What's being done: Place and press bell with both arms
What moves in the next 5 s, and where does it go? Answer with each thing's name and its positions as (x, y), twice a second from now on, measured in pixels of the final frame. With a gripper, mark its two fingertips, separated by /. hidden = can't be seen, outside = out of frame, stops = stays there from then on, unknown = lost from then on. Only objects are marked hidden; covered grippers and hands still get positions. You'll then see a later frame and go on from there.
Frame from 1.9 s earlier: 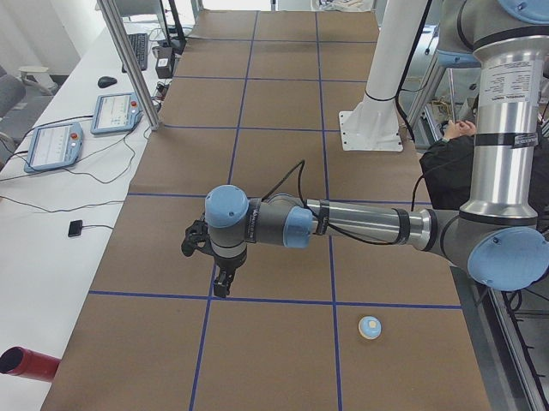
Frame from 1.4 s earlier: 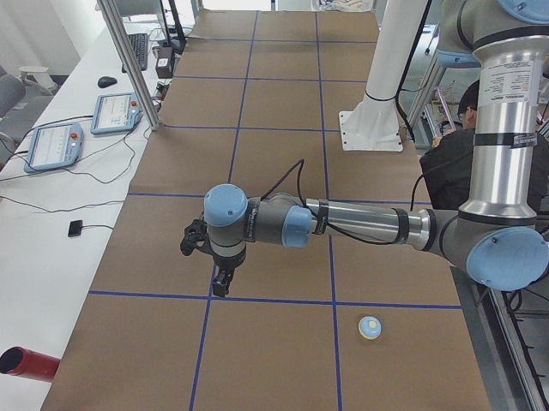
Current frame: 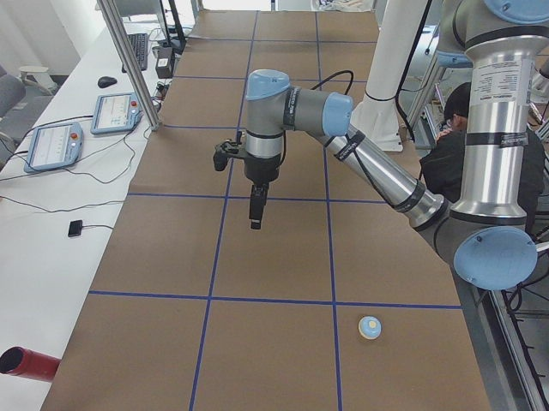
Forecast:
robot's left gripper: (256, 228)/(261, 206) (273, 211)/(271, 197) (290, 211)/(279, 203) (323, 223)/(300, 221) (346, 241)/(317, 243) (359, 268)/(328, 270) (369, 289)/(339, 291) (380, 298)/(350, 301) (381, 313)/(353, 314) (383, 322)/(355, 323) (386, 325)/(357, 325)

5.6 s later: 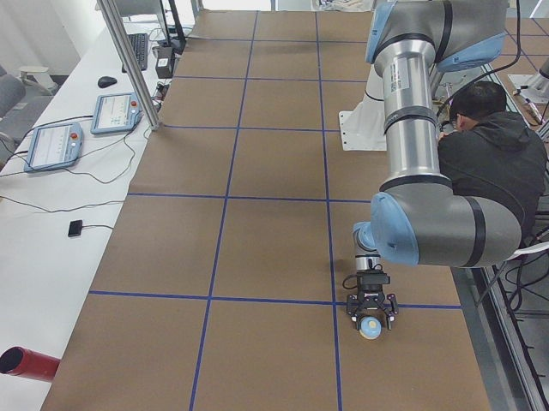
small blue bell: (370, 327) (376, 328) (379, 325) (350, 301) (321, 276) (286, 239) (243, 185) (222, 145) (225, 122) (232, 118) (237, 116)
robot's left gripper: (387, 330)/(359, 330) (388, 335)/(366, 334) (394, 331)/(371, 331) (403, 308)/(379, 309) (366, 288)/(344, 287) (285, 254)/(271, 249) (233, 196)/(228, 188) (215, 147)/(217, 137) (222, 127)/(226, 117) (227, 121)/(232, 111) (233, 122)/(238, 112)

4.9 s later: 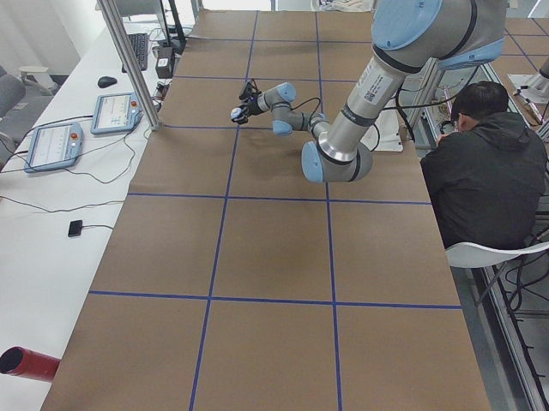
small blue bell: (237, 115) (238, 120) (240, 122) stops
robot's left gripper: (232, 120)/(237, 110) (234, 126)/(238, 117) (234, 129)/(238, 119) (235, 129)/(239, 120) (235, 127)/(240, 116) (233, 123)/(239, 109) (218, 121)/(226, 109) (201, 136)/(210, 125) (186, 161)/(198, 148) (182, 187)/(196, 172) (177, 210)/(195, 194)
robot's right gripper: outside outside outside outside outside outside (261, 9)/(259, 3) (246, 33)/(247, 26) (243, 61)/(244, 57) (239, 77)/(239, 77) (234, 99)/(234, 99)

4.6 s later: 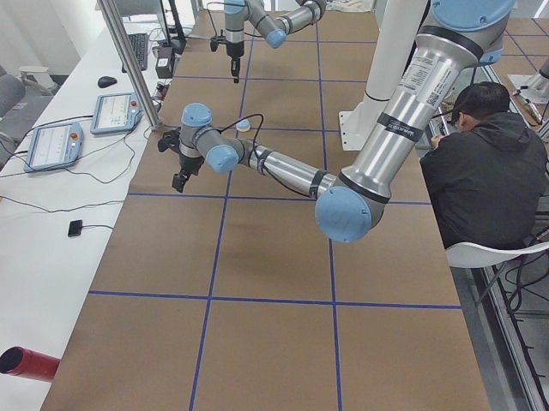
robot's left gripper: (181, 191)/(195, 176) (177, 215)/(195, 199) (179, 223)/(196, 207) (180, 225)/(197, 209) (180, 226)/(198, 209) (180, 226)/(198, 210) (180, 226)/(198, 209) (179, 226)/(197, 209) (181, 243)/(200, 224) (179, 276)/(200, 251) (202, 294)/(218, 264)
robot's right gripper: (237, 82)/(237, 82) (235, 103)/(235, 103) (239, 113)/(239, 113) (239, 117)/(239, 117) (240, 118)/(240, 118) (241, 119)/(241, 119) (240, 117)/(240, 117) (238, 108)/(238, 105) (240, 79)/(240, 70) (248, 44)/(247, 37) (264, 23)/(261, 16)

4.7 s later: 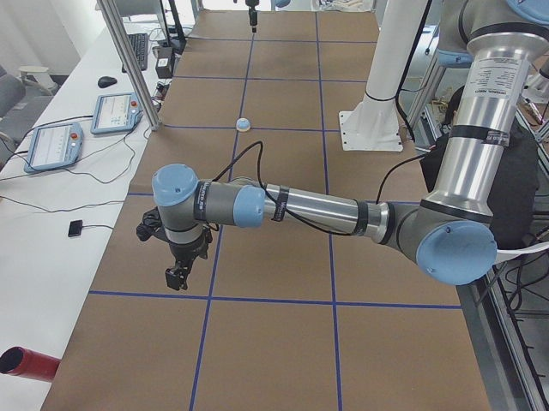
robot's left gripper: (185, 287)/(204, 259) (220, 293)/(232, 262) (240, 295)/(248, 264) (242, 296)/(250, 265) (240, 295)/(249, 264) (242, 297)/(250, 266) stops
robot's right gripper: (255, 31)/(253, 24) (271, 18)/(269, 11) (281, 12)/(279, 6) (282, 8)/(281, 2) (281, 2)/outside stops

